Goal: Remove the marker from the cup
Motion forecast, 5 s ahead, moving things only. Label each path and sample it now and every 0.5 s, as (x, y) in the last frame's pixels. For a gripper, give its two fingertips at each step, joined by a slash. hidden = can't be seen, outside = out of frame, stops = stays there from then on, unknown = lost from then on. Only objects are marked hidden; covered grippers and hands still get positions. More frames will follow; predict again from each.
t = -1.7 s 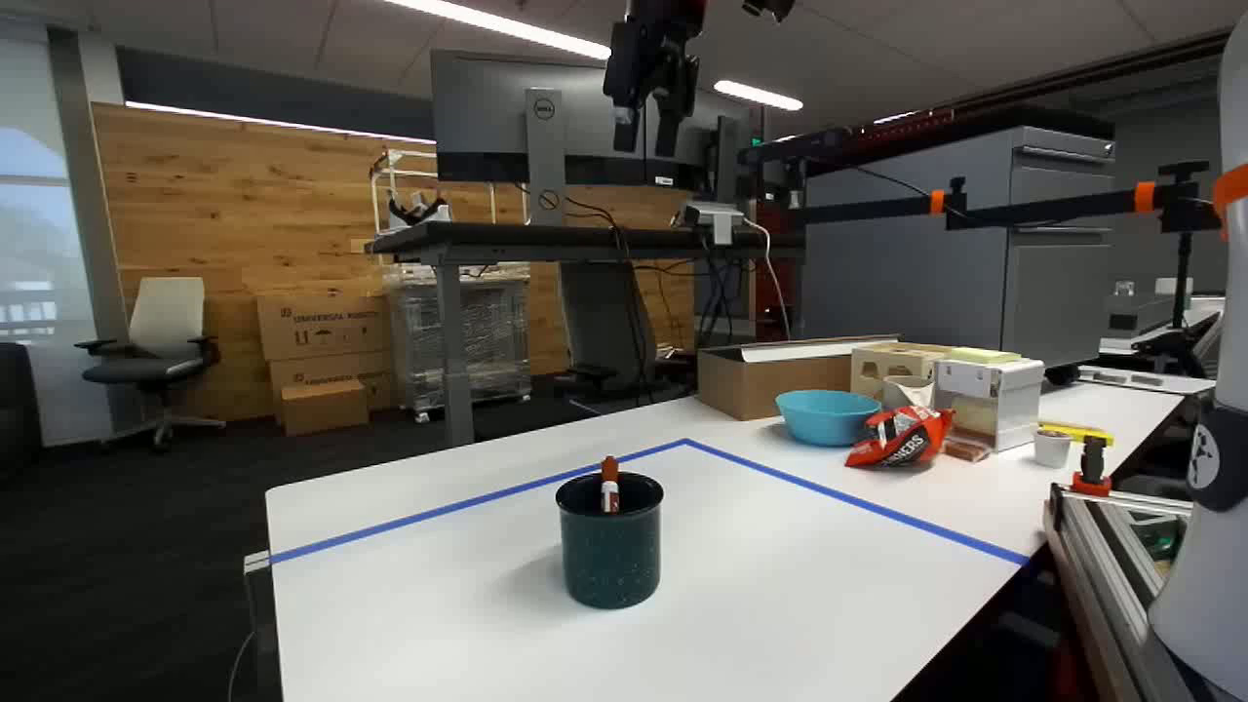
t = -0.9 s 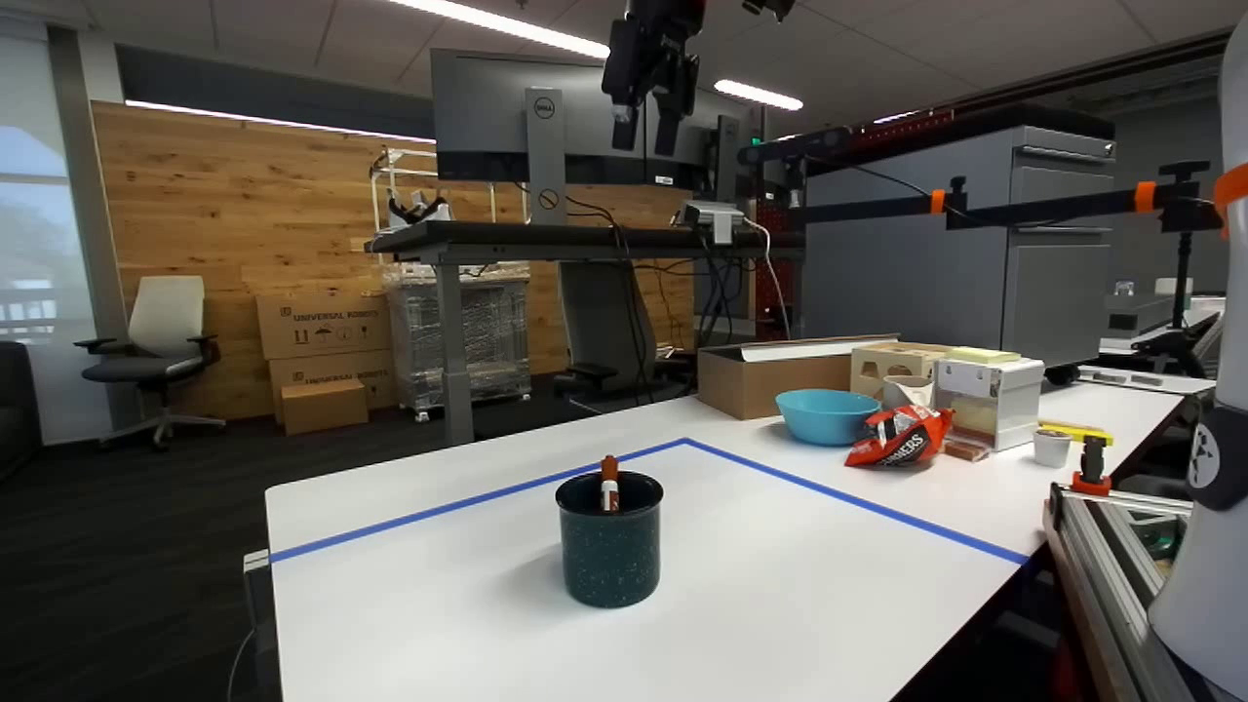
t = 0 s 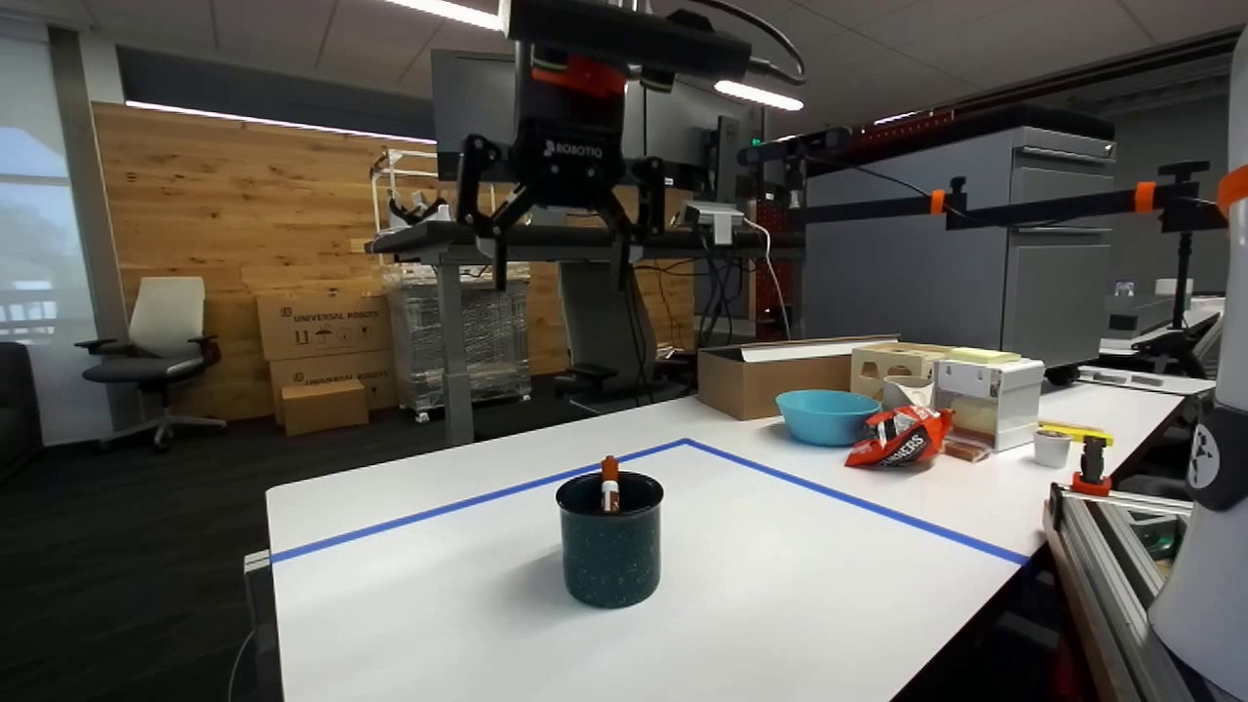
gripper: (613, 290)/(506, 290) (683, 337)/(580, 338) (683, 348)/(594, 340) (683, 391)/(596, 380) (671, 408)/(586, 396) (648, 438)/(564, 428) (621, 484)/(564, 479) (613, 497)/(560, 491) (612, 497)/(555, 491) (601, 481)/(538, 473) (642, 497)/(568, 490)

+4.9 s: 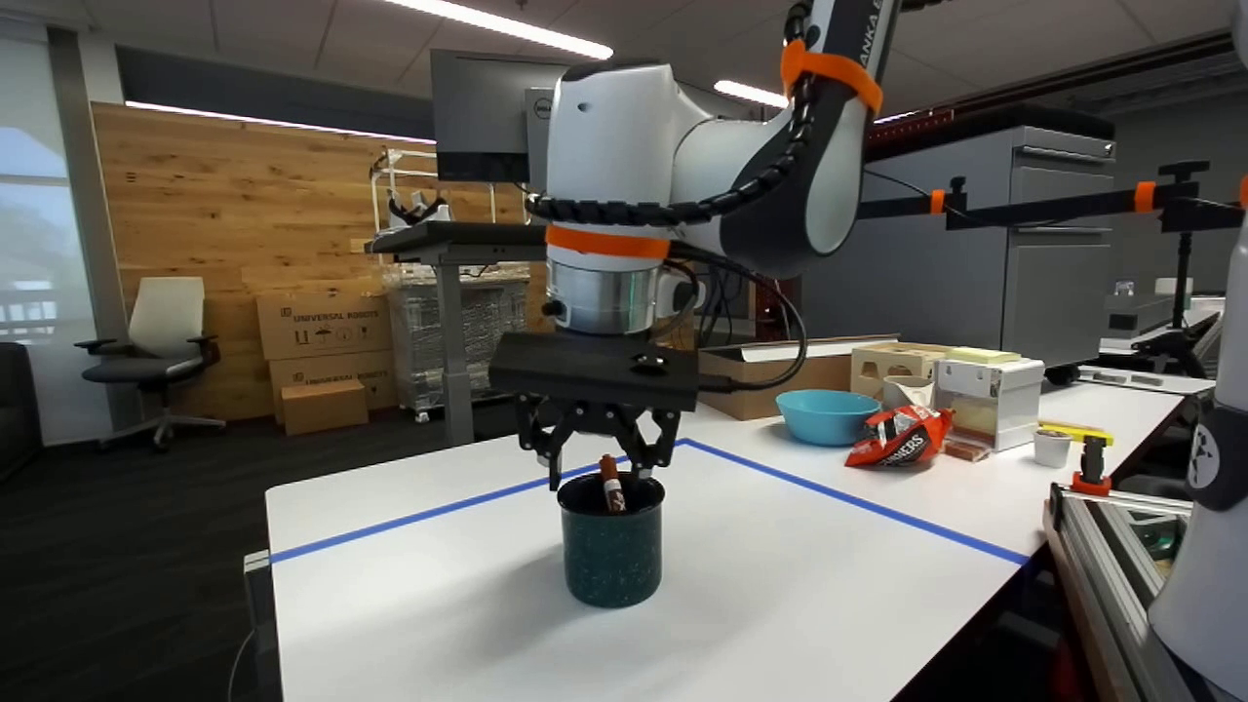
gripper: (628, 492)/(558, 484) (699, 501)/(622, 500) (703, 477)/(620, 476) (683, 462)/(612, 460) (675, 458)/(611, 458) (657, 461)/(588, 465) (648, 480)/(586, 486) (649, 486)/(586, 494) (642, 490)/(581, 501) (626, 502)/(577, 513) (601, 509)/(584, 512)

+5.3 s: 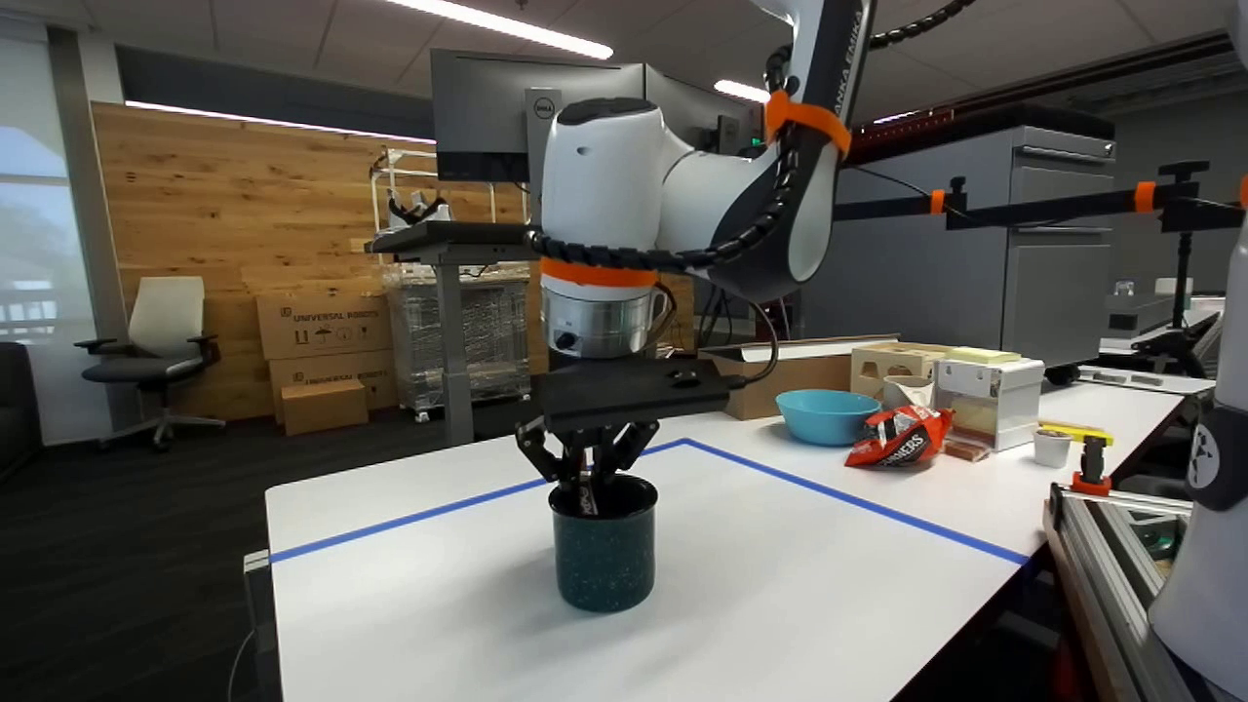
orange-capped marker: (591, 509) (614, 471) (652, 433) (684, 428) (718, 463) (750, 488) (782, 513) (800, 531) (803, 540) stops
gripper: (592, 499)/(575, 503) (611, 465)/(593, 467) (661, 425)/(644, 426) (687, 411)/(669, 412) (727, 462)/(710, 464) (777, 515)/(759, 517) (799, 521)/(781, 523) (809, 516)/(789, 517) (816, 494)/(751, 496) (781, 448)/(703, 446) (735, 385)/(659, 376)

